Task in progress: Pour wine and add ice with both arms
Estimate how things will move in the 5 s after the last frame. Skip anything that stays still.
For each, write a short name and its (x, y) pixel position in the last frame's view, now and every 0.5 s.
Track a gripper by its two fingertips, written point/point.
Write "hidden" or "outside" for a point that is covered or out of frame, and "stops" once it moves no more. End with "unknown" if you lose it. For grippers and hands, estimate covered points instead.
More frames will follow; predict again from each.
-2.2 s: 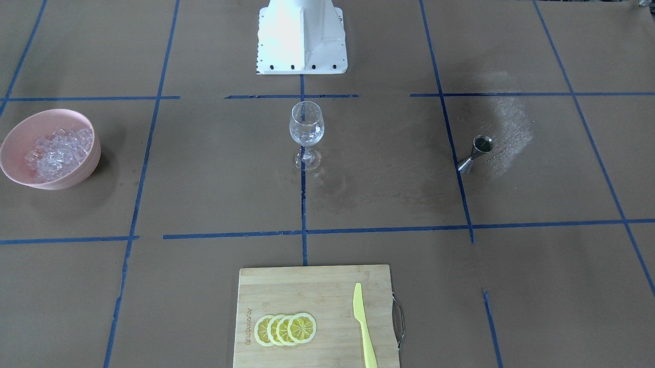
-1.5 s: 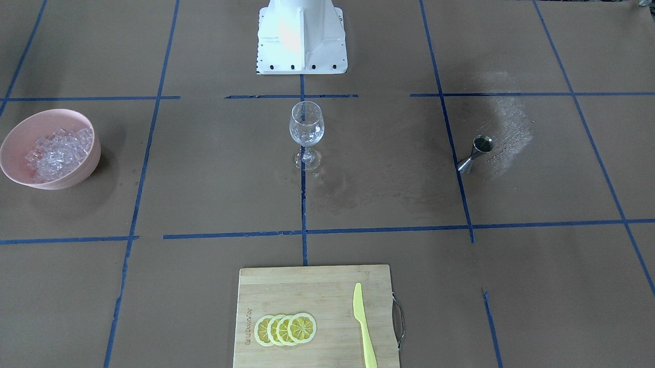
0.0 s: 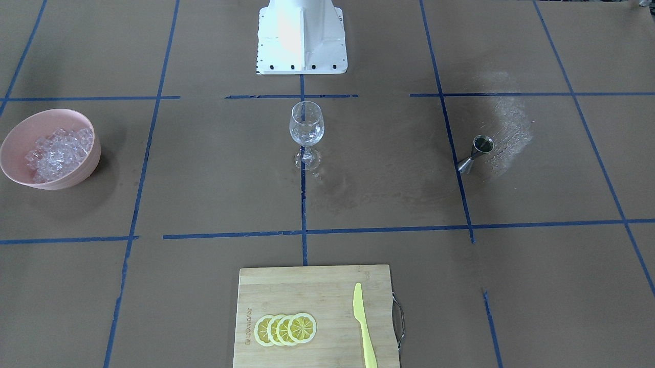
robot's left gripper: outside outside/(610, 129) (583, 151)/(537, 136) (533, 145)/(492, 136) (512, 141)/(475, 137) (503, 145)/(467, 142) (496, 155)/(463, 153) (490, 161)/(461, 160) (487, 163)/(467, 162) (488, 161)/(467, 161) (483, 159)/(464, 158)

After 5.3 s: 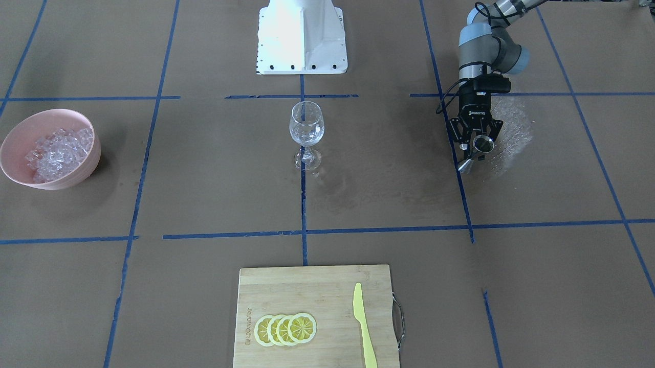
steel jigger: (476, 152) (477, 152) (478, 152) (477, 147) (476, 136) (462, 129) (447, 126) (416, 126) (386, 127) (367, 125) (351, 122)
robot's left gripper: (481, 159)/(468, 159) (480, 159)/(469, 159) (478, 159)/(471, 159) (479, 157)/(472, 157) (476, 145)/(468, 143) (461, 138)/(452, 137) (453, 133)/(444, 131) (431, 133)/(422, 131) (392, 135)/(383, 134) (362, 131)/(354, 129) (344, 129)/(336, 128)

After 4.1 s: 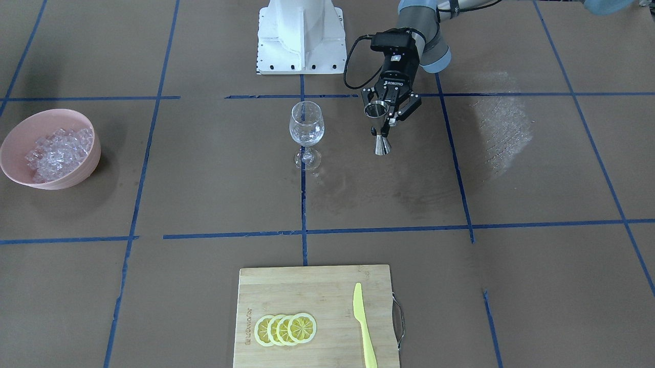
steel jigger: (379, 127) (363, 124) (347, 122) (339, 118) (336, 113) (334, 107) (333, 102) (334, 100) (335, 98) (348, 104) (373, 108)
robot's left gripper: (384, 135)/(376, 134) (353, 130)/(345, 128) (344, 129)/(337, 128) (348, 126)/(342, 127) (346, 120)/(341, 122) (344, 110)/(341, 114) (342, 103)/(341, 108) (341, 101)/(341, 107) (342, 100)/(341, 106) (345, 105)/(342, 110) (378, 116)/(374, 120)

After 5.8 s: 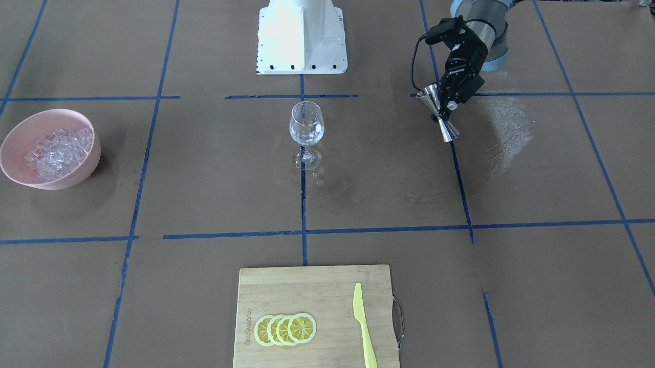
steel jigger: (436, 110) (456, 117) (475, 124) (481, 133) (486, 141) (489, 147) (487, 148) (483, 148) (479, 147) (475, 145) (471, 144)
robot's left gripper: (442, 118)/(435, 119) (458, 121)/(450, 119) (475, 133)/(467, 130) (491, 145)/(482, 142) (490, 152)/(482, 150) (490, 154)/(482, 152) (488, 155)/(480, 153) (481, 155)/(473, 153) (478, 154)/(471, 152) (474, 152)/(466, 150) (469, 151)/(462, 149)

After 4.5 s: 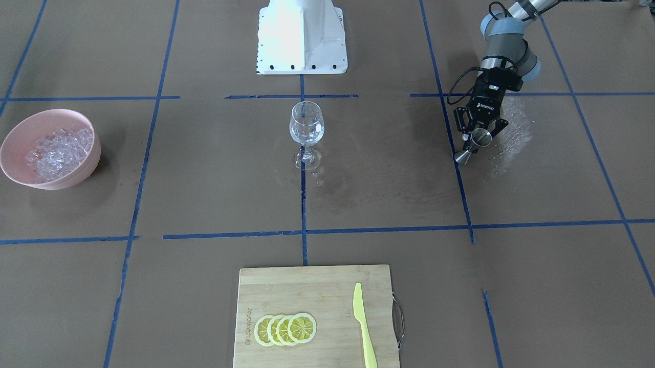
robot's left gripper: (473, 152)/(466, 150) (469, 151)/(461, 149) (470, 152)/(462, 150) (476, 152)/(458, 147) (488, 148)/(454, 138) (500, 139)/(463, 129) (513, 138)/(473, 127) (568, 174)/(521, 162) outside/(620, 192) outside outside

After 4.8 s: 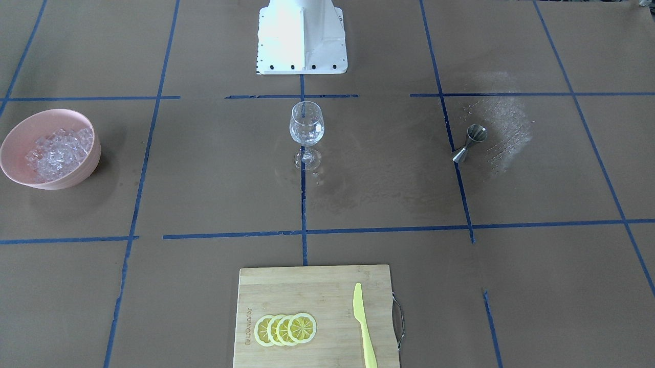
clear ice cube: (54, 157) (54, 157) (54, 157) (54, 157) (54, 157) (54, 157) (54, 157) (54, 157) (56, 157) (94, 155) (117, 154)
robot's right gripper: outside outside outside (61, 165)/(21, 168) (72, 157)/(38, 162) (75, 155)/(46, 160) (79, 156)/(54, 161) (75, 159)/(54, 163) (71, 159)/(60, 162) (91, 157)/(78, 160) (176, 146)/(163, 149)

